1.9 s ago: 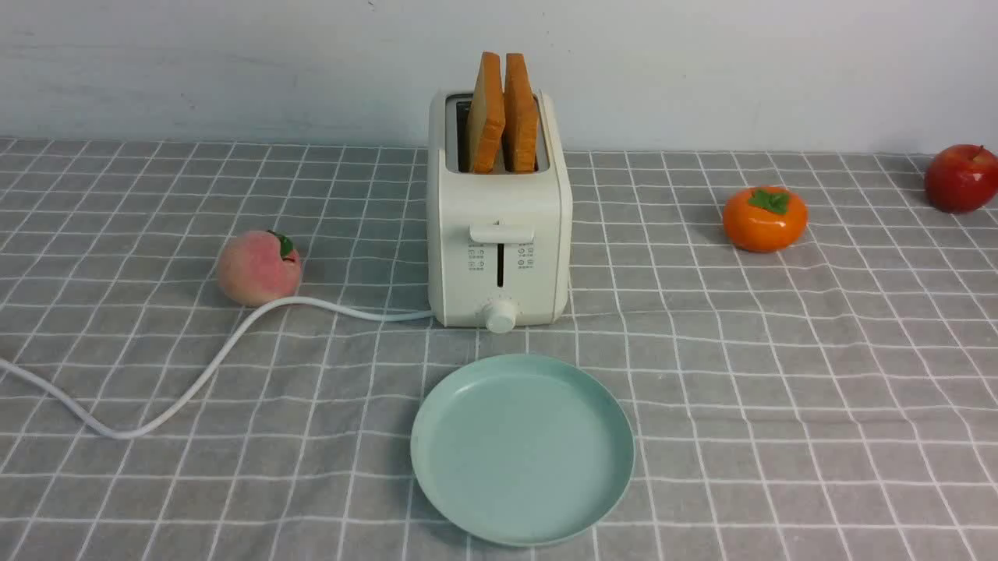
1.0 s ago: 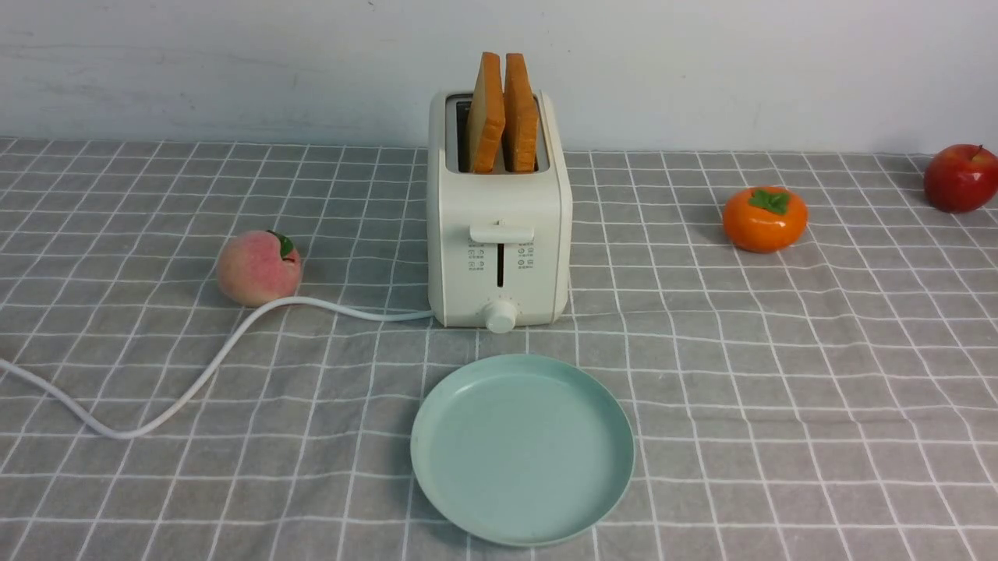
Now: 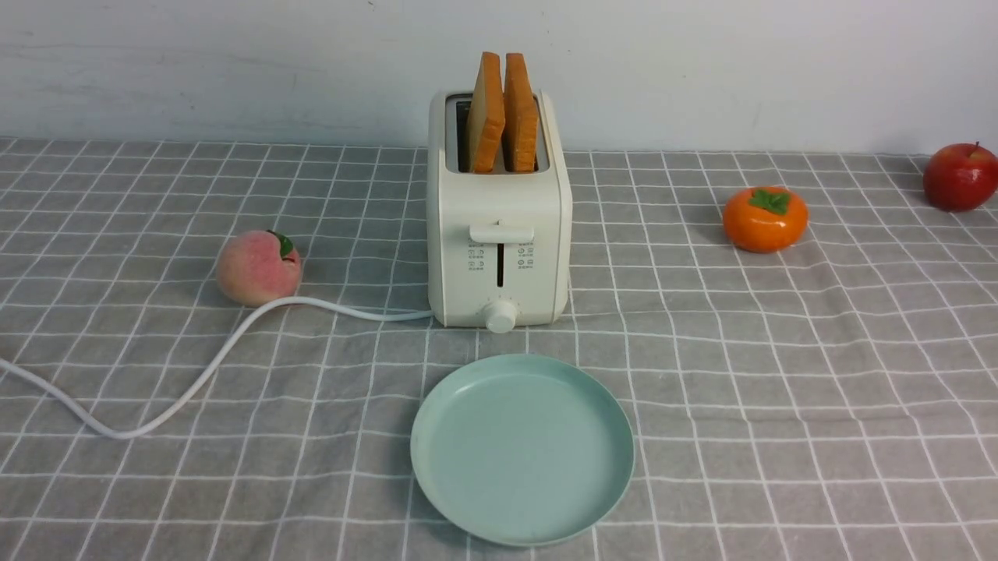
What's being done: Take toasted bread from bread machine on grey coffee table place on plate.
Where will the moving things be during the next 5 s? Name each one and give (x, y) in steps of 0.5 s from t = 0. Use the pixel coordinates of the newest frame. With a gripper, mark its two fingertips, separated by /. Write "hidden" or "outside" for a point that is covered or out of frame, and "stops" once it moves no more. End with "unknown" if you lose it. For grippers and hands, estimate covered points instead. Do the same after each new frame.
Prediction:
toasted bread slice: (487, 122) (487, 122) (487, 122) (485, 121) (479, 120) (472, 118) (402, 122) (419, 214) (541, 409) (494, 430) (486, 440)
robot's left gripper: outside outside (233, 280)/(233, 280) (432, 110)/(433, 110) (460, 130)/(501, 131) (467, 140)/(500, 142) (432, 10)/(440, 10) (393, 265)/(400, 263) (511, 384)/(519, 382) (408, 419)/(448, 419) (281, 294)/(281, 294)
robot's right gripper: outside outside outside outside outside outside outside outside outside outside (961, 342)/(974, 343)

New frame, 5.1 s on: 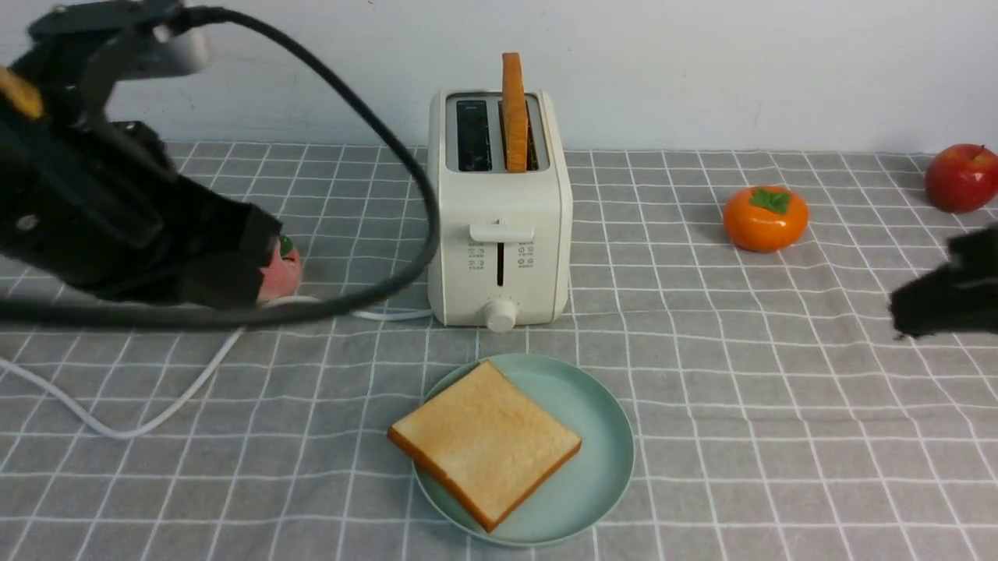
toasted bread slice: (515, 120) (515, 120) (515, 120) (555, 87) (613, 298) (476, 394) (503, 410) stops
robot's left gripper: (254, 292)/(254, 292) (144, 427)/(144, 427) (48, 520)/(48, 520) outside outside outside outside outside outside outside outside
robot's right gripper: (897, 311)/(909, 312) (560, 116)/(623, 108) (488, 129)/(537, 117) outside (606, 311)/(620, 309) (503, 363)/(519, 368) (590, 346)/(653, 337) outside outside outside outside

